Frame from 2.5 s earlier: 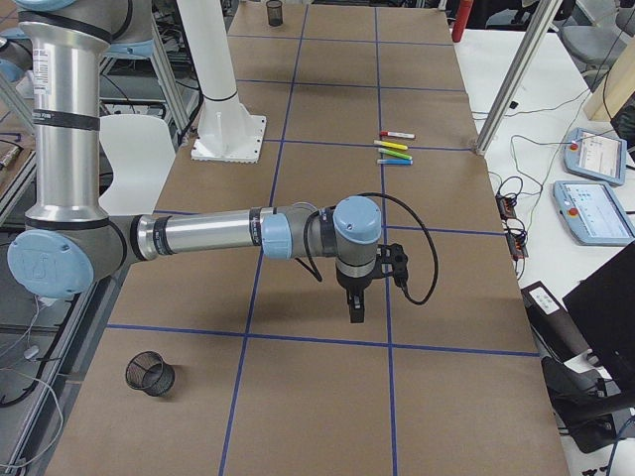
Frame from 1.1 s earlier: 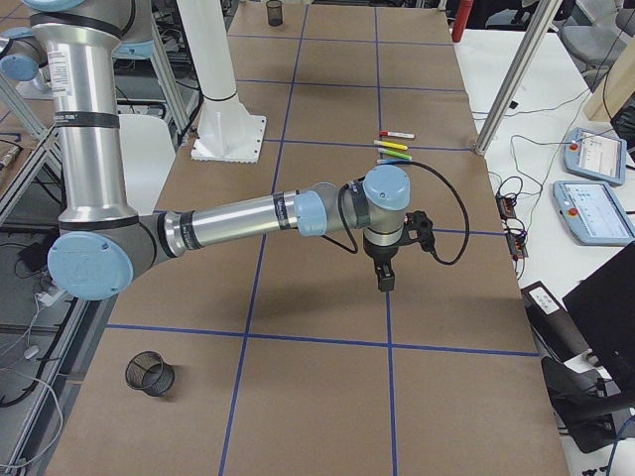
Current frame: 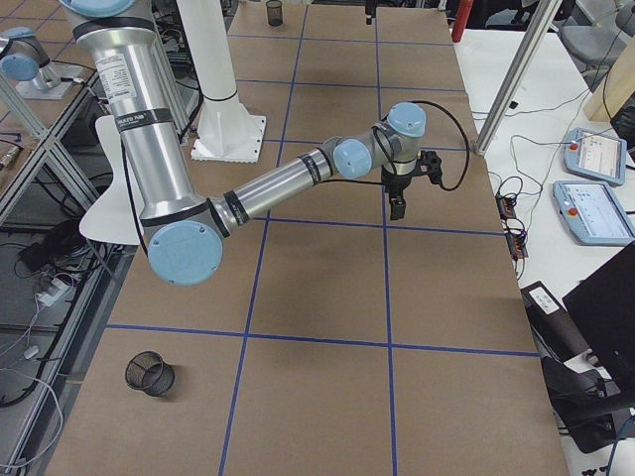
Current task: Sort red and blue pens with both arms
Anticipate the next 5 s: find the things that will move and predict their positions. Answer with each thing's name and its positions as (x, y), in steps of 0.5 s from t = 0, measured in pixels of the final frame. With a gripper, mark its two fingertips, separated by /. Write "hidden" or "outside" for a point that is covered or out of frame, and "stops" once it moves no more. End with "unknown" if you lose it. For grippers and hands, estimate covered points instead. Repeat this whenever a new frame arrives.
robot's left gripper: (372, 17)/(368, 23) (370, 51)/(369, 58) (375, 78)/(374, 87) (381, 103)/(382, 115) (385, 113)/(386, 126) (383, 123)/(384, 133) (379, 130)/(379, 136) stops
robot's right gripper: (388, 194)/(394, 220) (381, 175)/(384, 199) stops

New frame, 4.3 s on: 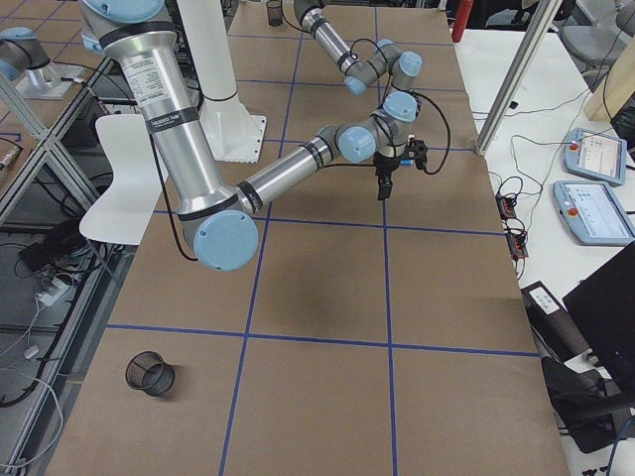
white marker with red cap: hidden hidden (400, 130) (383, 111) (360, 82) (335, 50) (313, 21) hidden hidden hidden hidden
robot's left gripper: (380, 132)/(380, 136) (379, 133)/(379, 136) (381, 131)/(380, 134) (369, 112)/(369, 114) (342, 76)/(341, 78) (317, 42)/(315, 44) (297, 12)/(295, 14) outside outside outside outside

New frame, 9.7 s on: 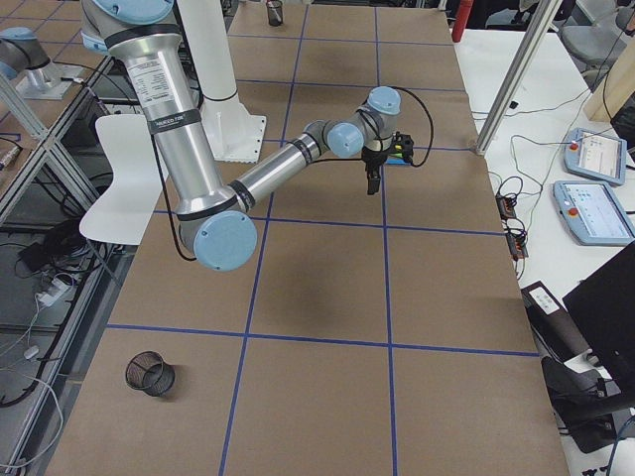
robot's right gripper: (368, 172)/(370, 193) (368, 170)/(371, 191) (369, 164)/(371, 186) (371, 149)/(370, 169) (382, 142)/(379, 159) (384, 146)/(382, 161) (382, 149)/(381, 161) (379, 156)/(379, 163) (378, 158)/(378, 164) stops

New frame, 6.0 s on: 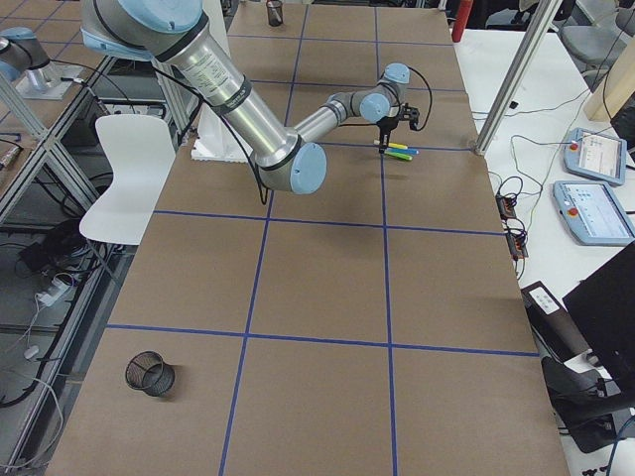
blue pen: (401, 151) (393, 160) (385, 170) (377, 179) (343, 218) (291, 263) (235, 301) (185, 328) (152, 347) (123, 365) (127, 369)
robot's right gripper: (381, 149)/(381, 152) (380, 151)/(380, 154) (375, 164)/(376, 167) (355, 180)/(356, 183) (318, 221)/(321, 225) (269, 266)/(271, 271) (206, 304)/(209, 309) (143, 326)/(145, 332) (92, 342)/(93, 349) (85, 363)/(86, 370) (92, 368)/(92, 375)

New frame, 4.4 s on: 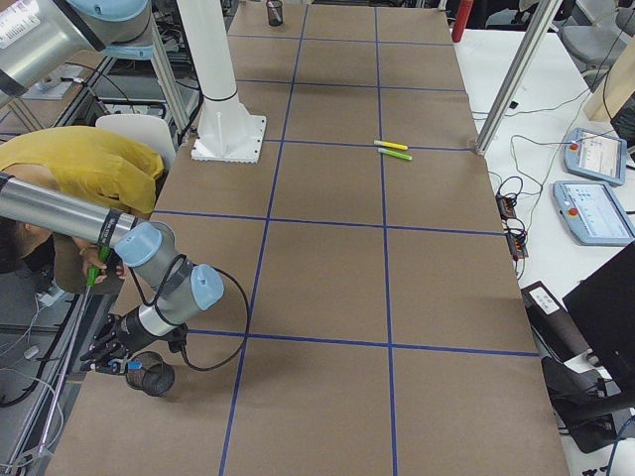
blue pen: (122, 364) (127, 369) (131, 372) (136, 373) (140, 374) stops
robot's right gripper: (84, 361)/(85, 368) (91, 368)/(91, 375) (97, 362)/(97, 378) (135, 341)/(140, 378) (214, 314)/(225, 348) (306, 273)/(323, 302) (361, 260)/(373, 288) (369, 270)/(374, 302) (346, 294)/(348, 327) stops

